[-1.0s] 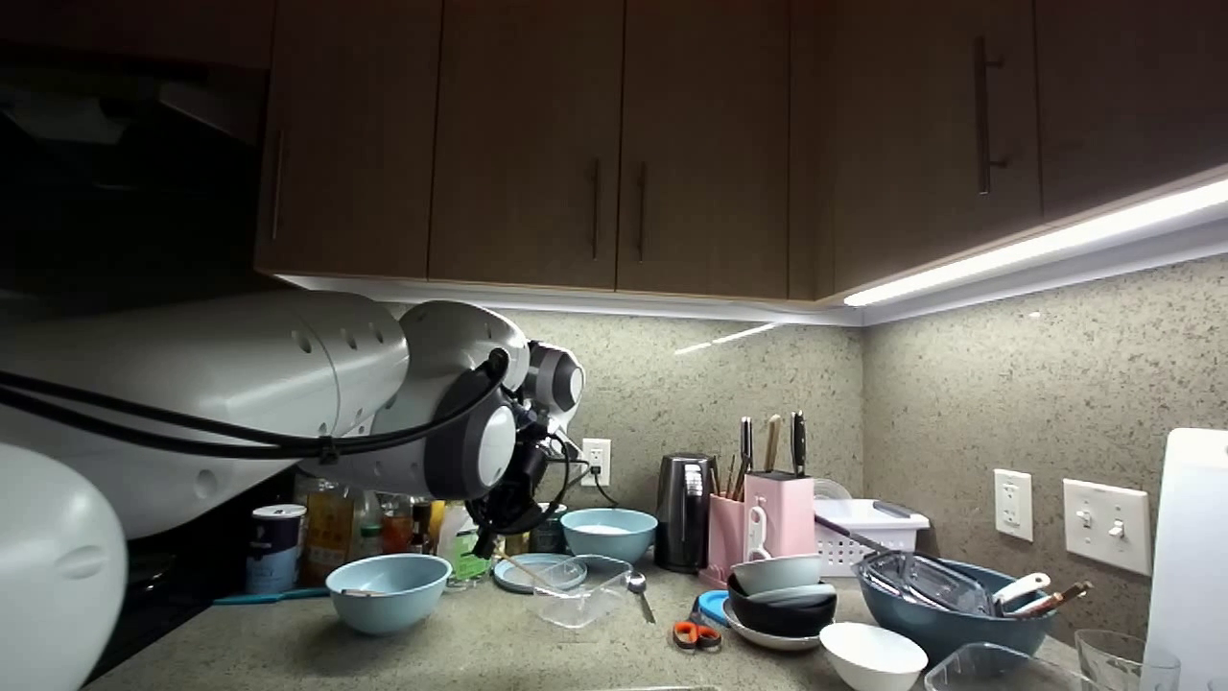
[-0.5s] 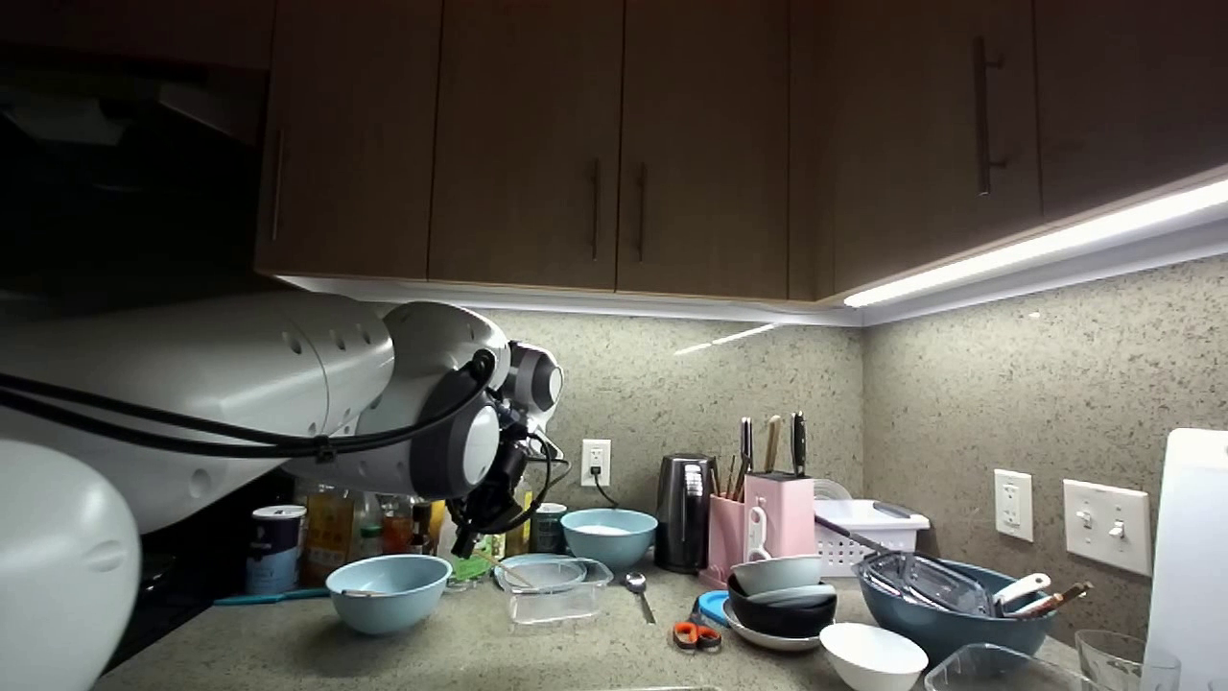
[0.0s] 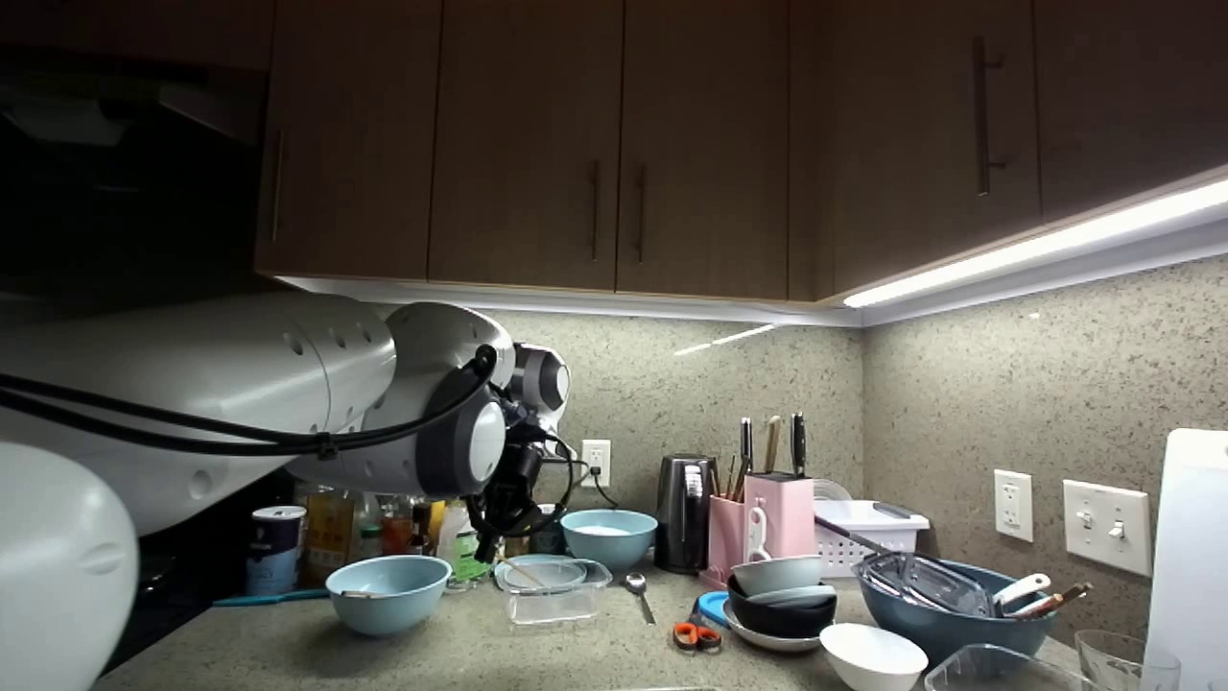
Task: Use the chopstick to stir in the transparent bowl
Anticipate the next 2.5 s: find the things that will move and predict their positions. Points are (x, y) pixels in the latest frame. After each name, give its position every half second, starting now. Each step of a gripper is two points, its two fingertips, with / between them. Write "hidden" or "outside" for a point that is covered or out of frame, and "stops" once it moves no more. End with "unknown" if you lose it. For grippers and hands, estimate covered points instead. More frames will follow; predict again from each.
transparent bowl: (553, 589) (565, 588) (578, 587) stops
light wooden chopstick: (520, 572) (534, 579) (549, 586) stops
gripper: (485, 563)/(481, 562) (512, 566)/(508, 566) (533, 571)/(529, 571) (507, 594)/(503, 594) (513, 594)/(494, 595) (521, 547)/(486, 553)

